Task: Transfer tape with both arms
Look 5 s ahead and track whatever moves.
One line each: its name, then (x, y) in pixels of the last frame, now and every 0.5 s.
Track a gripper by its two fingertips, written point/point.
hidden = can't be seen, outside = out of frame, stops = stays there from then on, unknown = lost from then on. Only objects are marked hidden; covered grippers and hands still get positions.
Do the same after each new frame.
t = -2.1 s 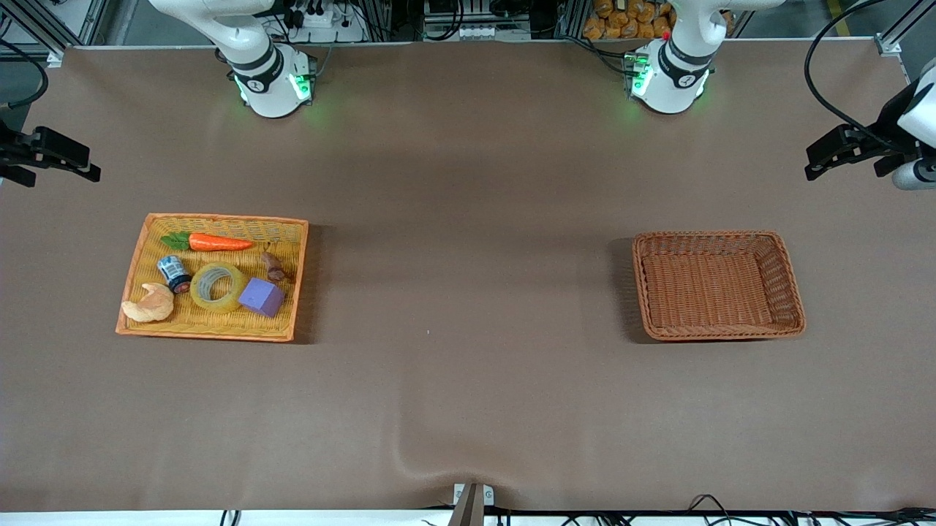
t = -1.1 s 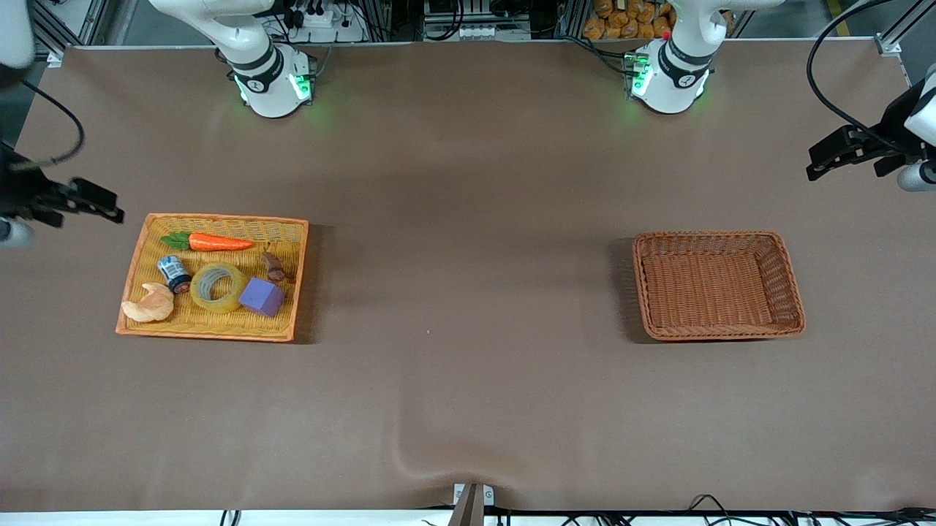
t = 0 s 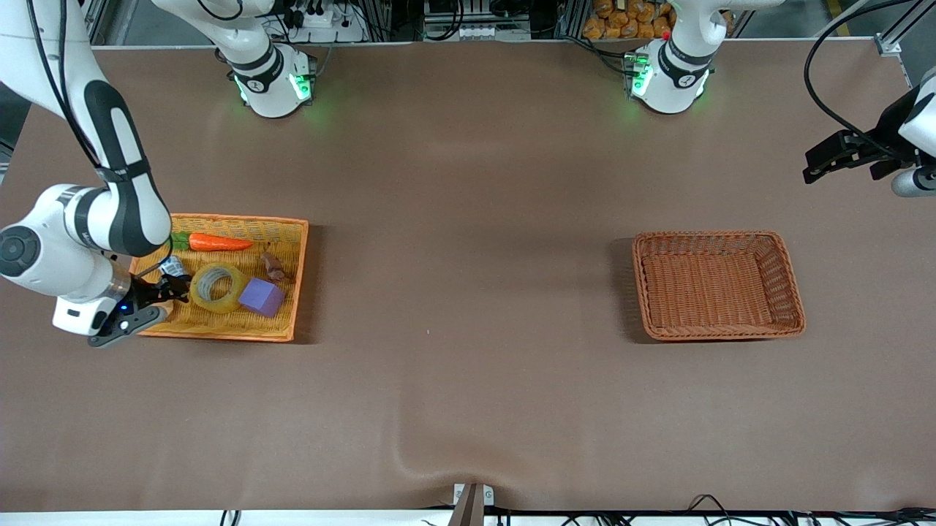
yellow tape roll: (218, 286) (218, 286) (218, 286) (223, 286) (230, 277) (296, 271) (411, 269) (488, 268) stops
robot's left gripper: (808, 179)/(870, 175) (803, 179)/(865, 175) (804, 178)/(866, 175) (802, 178)/(863, 175) (802, 178)/(863, 175) (802, 179)/(863, 175) (803, 179)/(864, 175) (803, 179)/(864, 176) (780, 181)/(839, 180) (616, 234)/(667, 237) (499, 254)/(541, 259)
robot's right gripper: (144, 319)/(183, 299) (165, 312)/(199, 288) (184, 303)/(211, 283) (202, 296)/(210, 291) (183, 293)/(191, 287) (302, 269)/(312, 265) (444, 266)/(454, 266) (460, 266)/(471, 266) (412, 283)/(454, 286) (285, 286)/(333, 290) (159, 256)/(207, 256)

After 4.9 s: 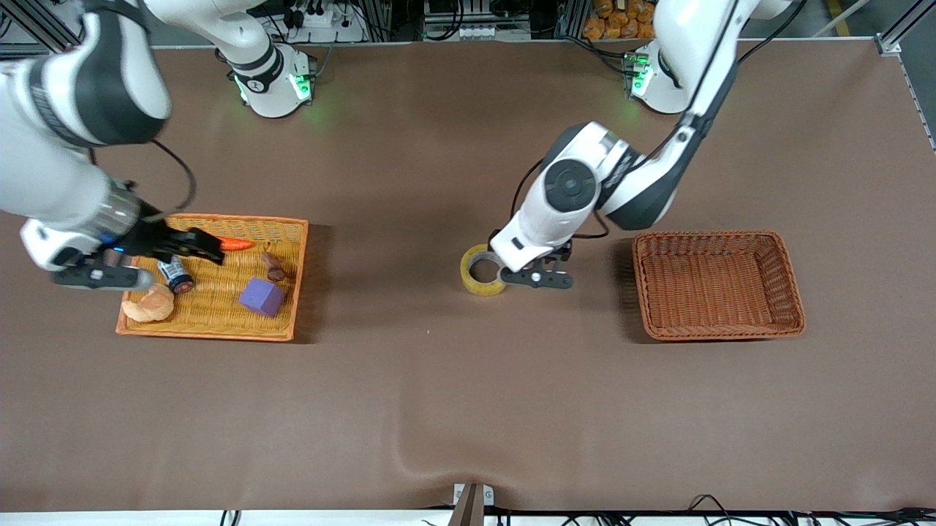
yellow tape roll: (486, 269) (486, 269) (486, 269) (486, 267) (520, 270) (594, 276) (695, 278) (720, 283) (713, 286) stops
robot's left gripper: (502, 254)/(545, 258) (482, 260)/(521, 266) (482, 263)/(518, 269) (497, 268)/(510, 270) (509, 277)/(519, 278) (616, 279)/(628, 280) (728, 278)/(739, 278) (737, 281)/(746, 281) (730, 291)/(741, 291) (738, 298)/(779, 300) (792, 272)/(849, 271)
robot's right gripper: (174, 259)/(221, 260) (74, 228)/(124, 226) (53, 215)/(111, 211) (55, 208)/(113, 200) (63, 211)/(122, 201) (61, 216)/(120, 206) (50, 222)/(107, 215) (59, 218)/(114, 211) (60, 213)/(115, 205) (46, 219)/(104, 213) (57, 212)/(116, 209)

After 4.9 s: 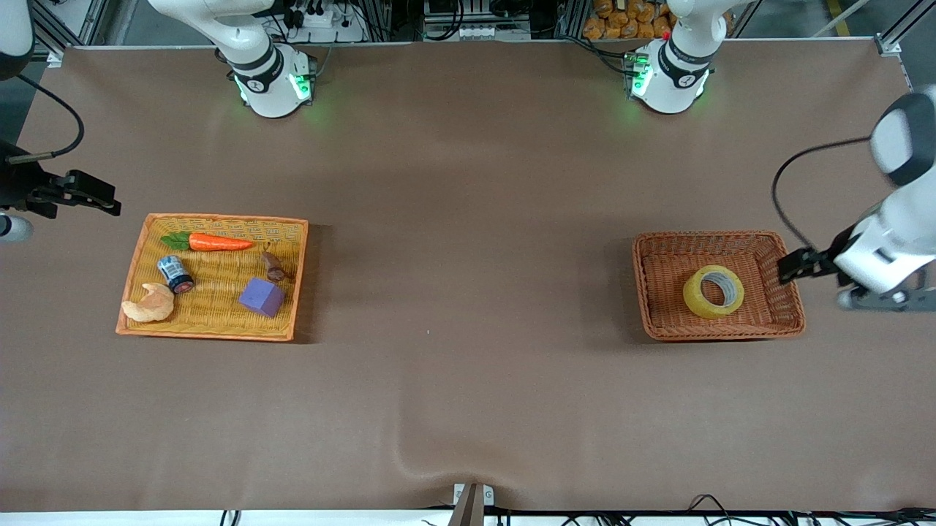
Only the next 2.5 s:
robot's left gripper: (785, 280)/(839, 280) (812, 242)/(873, 239) (821, 215)/(885, 211) (808, 200)/(873, 196) (803, 196)/(867, 192) (797, 192)/(861, 189)
robot's right gripper: (58, 212)/(116, 209) (47, 209)/(106, 210) (47, 214)/(105, 215) (45, 214)/(103, 215) (38, 215)/(97, 217) (31, 217)/(90, 220)

